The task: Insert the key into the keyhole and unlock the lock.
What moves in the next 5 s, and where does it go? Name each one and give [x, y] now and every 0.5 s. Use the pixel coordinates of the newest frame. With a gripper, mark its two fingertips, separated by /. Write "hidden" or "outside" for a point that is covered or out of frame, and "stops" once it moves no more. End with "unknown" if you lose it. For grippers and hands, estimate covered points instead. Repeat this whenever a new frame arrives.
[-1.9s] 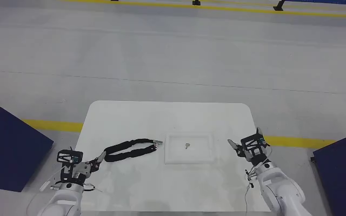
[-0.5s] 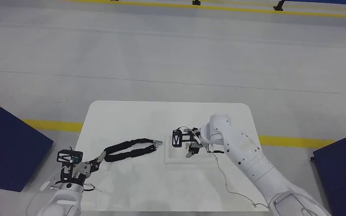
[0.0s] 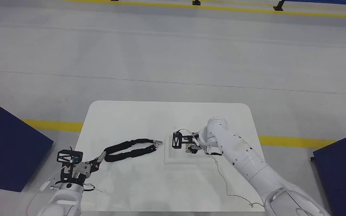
small silver key: [187, 146] [187, 146] hidden [190, 137] [206, 149] [218, 158] [221, 161] stops
robot's left gripper: [72, 147]/[107, 151] [72, 147]/[107, 151] [72, 147]/[107, 151] [72, 147]/[107, 151] [72, 147]/[107, 151] [72, 147]/[107, 151] [72, 146]/[107, 151] [101, 125]/[128, 143] [132, 124]/[146, 149] [137, 131]/[145, 156] [136, 129]/[144, 148]
robot's right gripper: [187, 155]/[187, 139] [186, 149]/[186, 146] [185, 139]/[185, 139] [189, 136]/[189, 136] [207, 146]/[207, 146] [224, 157]/[224, 157] stops

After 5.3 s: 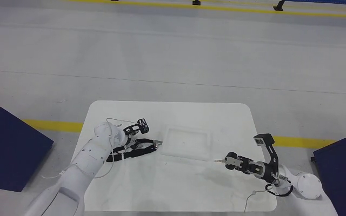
black sleeved chain lock: [132, 150] [132, 150] [132, 149] [132, 147] [131, 145] [134, 142] [144, 148] [154, 152] [156, 159] [157, 163] [158, 164]
robot's left gripper: [136, 133]/[142, 148] [137, 135]/[142, 147] [139, 139]/[142, 145] [141, 139]/[141, 139] [143, 132]/[143, 132] [142, 125]/[143, 126] [147, 133]/[147, 133] [148, 136]/[149, 137] [157, 146]/[157, 146] [156, 148]/[157, 149] [155, 149]/[155, 149]

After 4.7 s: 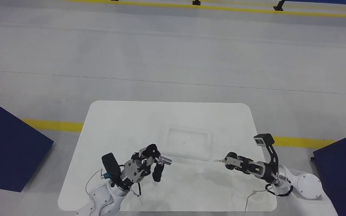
small silver key: [221, 161] [221, 161] [218, 161] [207, 161] [201, 161] [196, 161] [191, 163] [186, 164] [183, 163] [179, 162] [177, 161]
robot's left gripper: [156, 148]/[157, 149] [154, 148]/[155, 148] [153, 146]/[153, 146] [149, 147]/[150, 147] [150, 150]/[151, 150] [148, 150]/[148, 150] [152, 152]/[153, 152] stops
robot's right gripper: [225, 158]/[225, 158] [225, 158]/[225, 158] [224, 158]/[224, 158] [212, 160]/[212, 160] [208, 160]/[208, 160] [200, 160]/[200, 160] [191, 163]/[191, 163] [190, 162]/[190, 162] [186, 160]/[185, 160] [183, 159]/[182, 159] [181, 159]/[181, 159]

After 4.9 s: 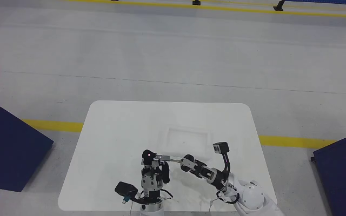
robot's right gripper: [181, 159]/[181, 159] [180, 158]/[180, 158] [180, 157]/[180, 157] [179, 158]/[179, 158] [177, 160]/[177, 159] [175, 159]/[175, 159] [173, 161]/[173, 161] [176, 161]/[174, 160] [180, 161]/[180, 161] [177, 162]/[177, 162] [174, 162]/[174, 162]

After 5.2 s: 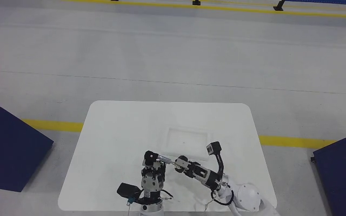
small silver key: [172, 163] [175, 164] [176, 163] [178, 161] [179, 161] [180, 161] [180, 161] [179, 162] [173, 161] [161, 147] [149, 133]
black sleeved chain lock: [159, 166] [160, 166] [161, 166] [163, 167] [164, 167] [164, 168] [165, 171] [168, 181] [164, 178] [154, 166] [144, 153]
robot's left gripper: [153, 152]/[154, 152] [155, 153]/[155, 153] [155, 152]/[156, 152] [157, 153]/[158, 153] [158, 154]/[159, 154] [158, 153]/[159, 154] [157, 153]/[158, 153] [157, 153]/[158, 153] [153, 151]/[153, 151] [150, 151]/[151, 151] [134, 137]/[135, 137]
robot's right gripper: [175, 159]/[175, 159] [177, 159]/[177, 159] [177, 158]/[177, 158] [179, 157]/[179, 158] [180, 158]/[180, 158] [180, 157]/[180, 158] [182, 159]/[182, 160] [181, 158]/[180, 161] [199, 136]/[187, 170] [207, 144]/[195, 163] [207, 145]/[195, 163]

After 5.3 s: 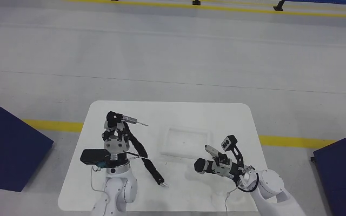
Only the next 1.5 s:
small silver key: [142, 124] [141, 128] [141, 133] [142, 138]
black sleeved chain lock: [138, 146] [133, 139] [129, 134] [129, 136]
robot's left gripper: [115, 113]/[116, 113] [114, 97]/[115, 97] [128, 125]/[128, 125] [130, 136]/[133, 138]

